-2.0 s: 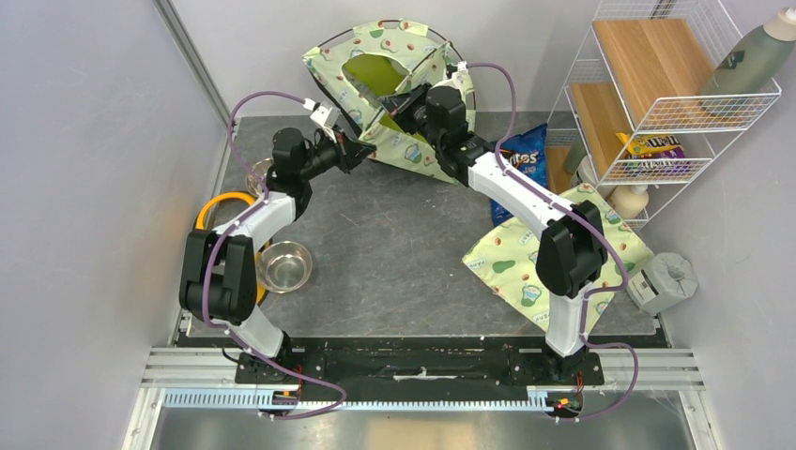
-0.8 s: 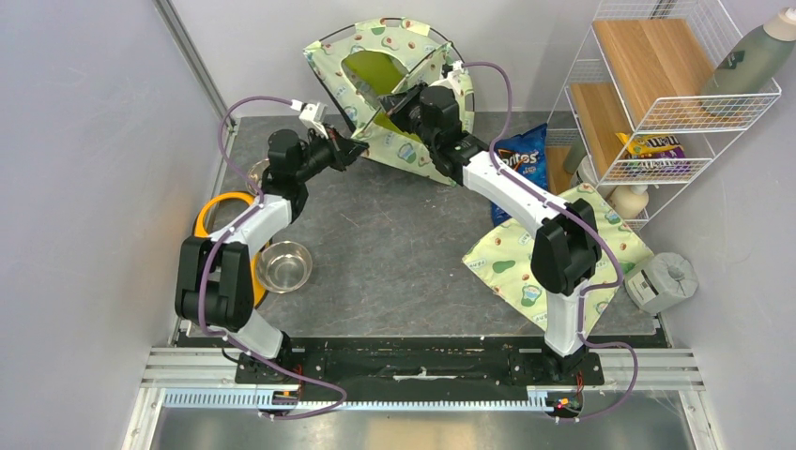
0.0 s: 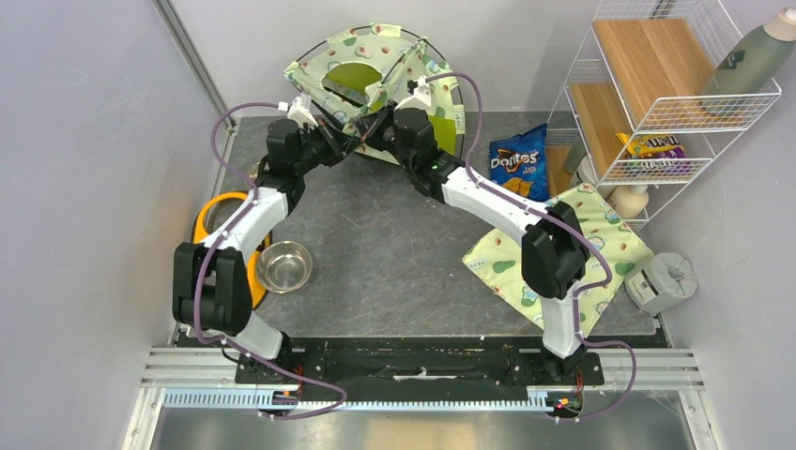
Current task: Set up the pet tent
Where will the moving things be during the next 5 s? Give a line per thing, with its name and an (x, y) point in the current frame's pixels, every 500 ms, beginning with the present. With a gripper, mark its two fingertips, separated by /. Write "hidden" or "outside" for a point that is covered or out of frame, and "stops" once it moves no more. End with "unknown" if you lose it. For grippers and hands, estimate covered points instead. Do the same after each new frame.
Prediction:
robot's left gripper: (362, 140)/(362, 140) (361, 141)/(361, 141) (364, 145)/(364, 145) (364, 146)/(364, 146) (363, 148)/(363, 148) (364, 151)/(364, 151) (362, 154)/(362, 154) stops
robot's right gripper: (356, 120)/(356, 120) (350, 129)/(357, 130) (348, 141)/(358, 141) (349, 145)/(349, 145) (355, 143)/(355, 143) (365, 127)/(365, 127) (357, 119)/(357, 119) stops

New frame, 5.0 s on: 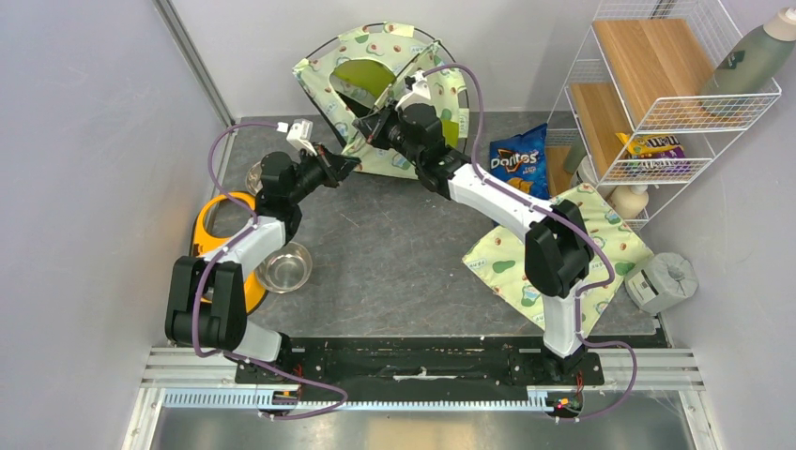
green patterned pet tent: (384, 97) (384, 97) (403, 107) (422, 117) (430, 122) (429, 123) (430, 124) (430, 125) (428, 127) (431, 128) (434, 129)
robot's left gripper: (358, 159)/(358, 159) (358, 161)/(358, 161) (359, 161)/(359, 161) (364, 166)/(364, 166) (362, 166)/(362, 166) (360, 170)/(360, 170) (359, 171)/(359, 171) (359, 172)/(359, 172) (359, 179)/(359, 179) (354, 176)/(354, 176) (353, 176)/(353, 176)
robot's right gripper: (358, 121)/(358, 121) (354, 125)/(354, 125) (347, 131)/(347, 131) (346, 138)/(347, 138) (371, 118)/(380, 119) (359, 124)/(373, 126) (344, 121)/(356, 121) (339, 121)/(348, 122) (346, 128)/(346, 128) (352, 124)/(352, 124) (354, 124)/(354, 124)

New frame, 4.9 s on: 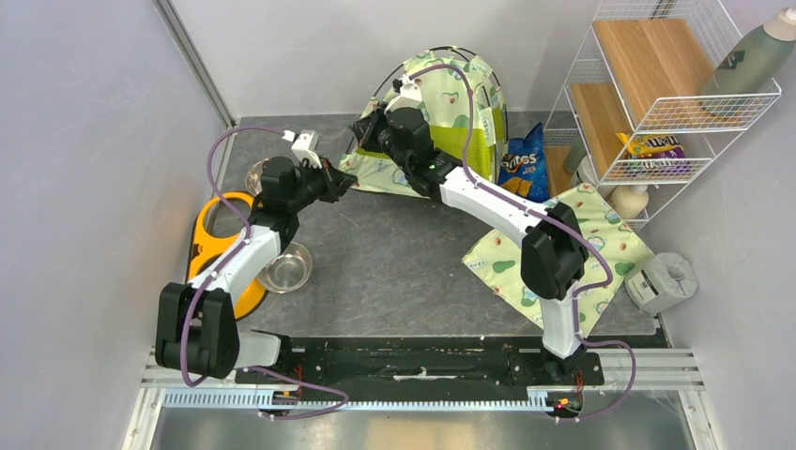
green patterned pet tent: (434, 129) (434, 129) (429, 129) (427, 131) (421, 134) (419, 134) (400, 137) (382, 173) (377, 175) (377, 178) (377, 166)
robot's left gripper: (354, 176)/(354, 176) (352, 175)/(352, 175) (350, 177)/(350, 177) (349, 179)/(349, 179) (350, 183)/(350, 183) (351, 186)/(351, 186) (324, 166)/(333, 167) (307, 166)/(317, 166) (304, 161)/(315, 160) (296, 171)/(307, 169) (300, 175)/(312, 173)
robot's right gripper: (354, 124)/(354, 124) (355, 124)/(355, 124) (349, 128)/(349, 128) (347, 131)/(347, 131) (346, 134)/(346, 134) (342, 140)/(342, 140) (346, 180)/(346, 180) (366, 222)/(376, 215) (383, 195)/(411, 185) (365, 160)/(381, 157) (391, 142)/(391, 142)

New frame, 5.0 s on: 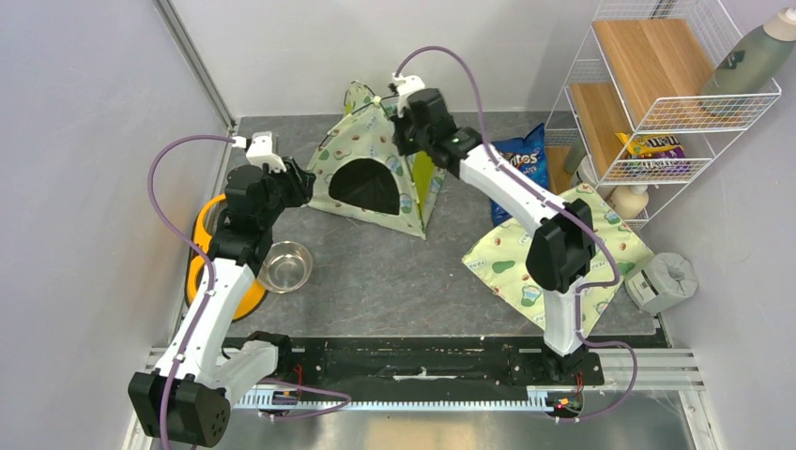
green patterned mat: (558, 259) (558, 259) (558, 259) (558, 259) (558, 259) (552, 260) (491, 266) (450, 269) (431, 270) (421, 270) (420, 275)
robot's left gripper: (300, 175)/(312, 174) (307, 178)/(319, 177) (311, 176)/(322, 176) (316, 177)/(328, 177) (317, 177)/(328, 177) (320, 178)/(331, 178) (382, 202)/(390, 207) (393, 235)/(404, 240) (397, 244)/(397, 244) (381, 256)/(381, 256) (382, 258)/(382, 258)
robot's right gripper: (394, 139)/(394, 139) (395, 141)/(395, 141) (420, 136)/(450, 131) (488, 190)/(522, 197) (506, 206)/(534, 221) (520, 217)/(520, 217) (453, 222)/(453, 222) (410, 220)/(410, 220) (389, 223)/(408, 229) (457, 257)/(489, 268) (463, 279)/(494, 288)

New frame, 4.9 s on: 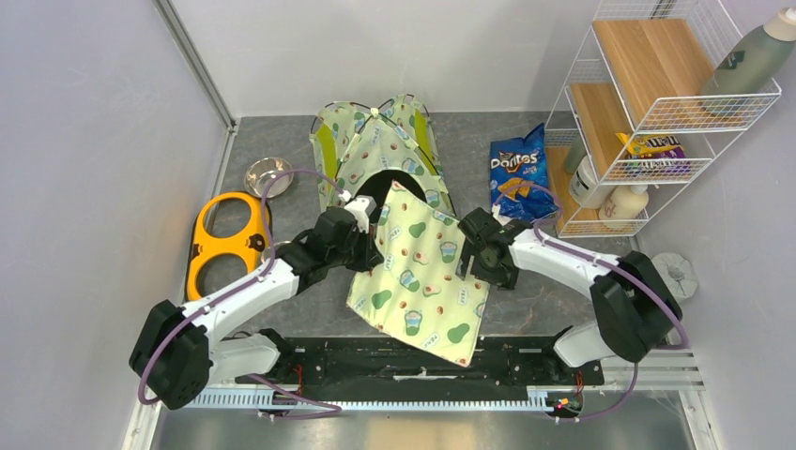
green patterned pet tent: (382, 169) (382, 169) (381, 168) (380, 167) (373, 163) (367, 158) (366, 153) (364, 149) stops
green patterned mat: (420, 275) (414, 275) (406, 273) (398, 271) (396, 263) (400, 252) (399, 243) (397, 235) (391, 227) (388, 223) (377, 215)
robot's left gripper: (382, 258)/(382, 258) (382, 259)/(382, 259) (379, 257)/(379, 257) (376, 257)/(376, 257) (373, 248)/(373, 248) (380, 242)/(380, 242) (390, 228)/(390, 228) (394, 225)/(394, 225) (392, 210)/(392, 210) (384, 206)/(392, 206) (354, 196)/(378, 197)
robot's right gripper: (465, 279)/(496, 288) (467, 284)/(468, 284) (451, 275)/(451, 275) (410, 253)/(410, 253) (398, 240)/(398, 240) (398, 227)/(399, 227) (394, 211)/(396, 210) (396, 214)/(396, 214) (394, 207)/(394, 207) (392, 199)/(392, 199) (388, 190)/(388, 190)

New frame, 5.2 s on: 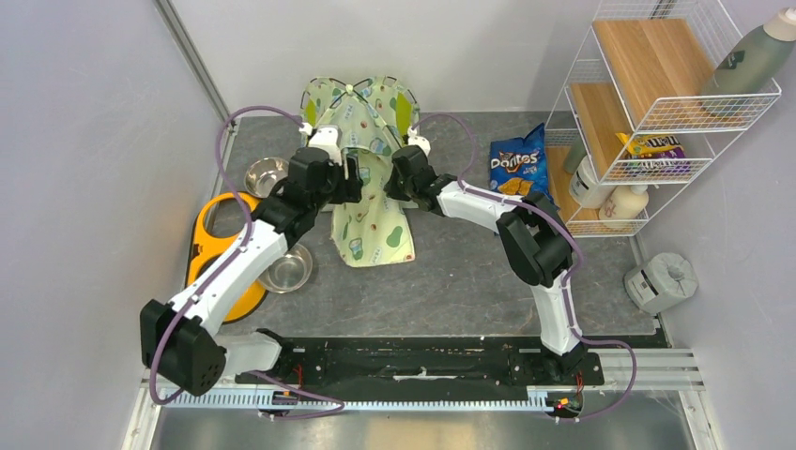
green patterned pet tent: (359, 144) (359, 144) (360, 145) (361, 148) (364, 165) (373, 182) stops
green patterned mat: (372, 211) (369, 211) (366, 211) (367, 213) (398, 223) (415, 239) (415, 240) (407, 236) (404, 231) (403, 225) (404, 222)
robot's left gripper: (333, 179)/(360, 181) (300, 157)/(326, 157) (289, 152)/(314, 153) (322, 160)/(323, 160) (345, 186)/(345, 186) (358, 208)/(358, 208) (354, 207)/(354, 207) (353, 207)/(353, 207) (354, 208)/(354, 208) (360, 211)/(360, 211) (365, 214)/(365, 214)
robot's right gripper: (388, 188)/(388, 188) (372, 195)/(399, 196) (377, 229)/(404, 226) (393, 239)/(395, 238) (430, 232)/(430, 232) (433, 217)/(433, 217) (426, 258)/(457, 252) (424, 260)/(425, 260) (431, 254)/(431, 254) (428, 231)/(428, 231) (426, 218)/(426, 218)

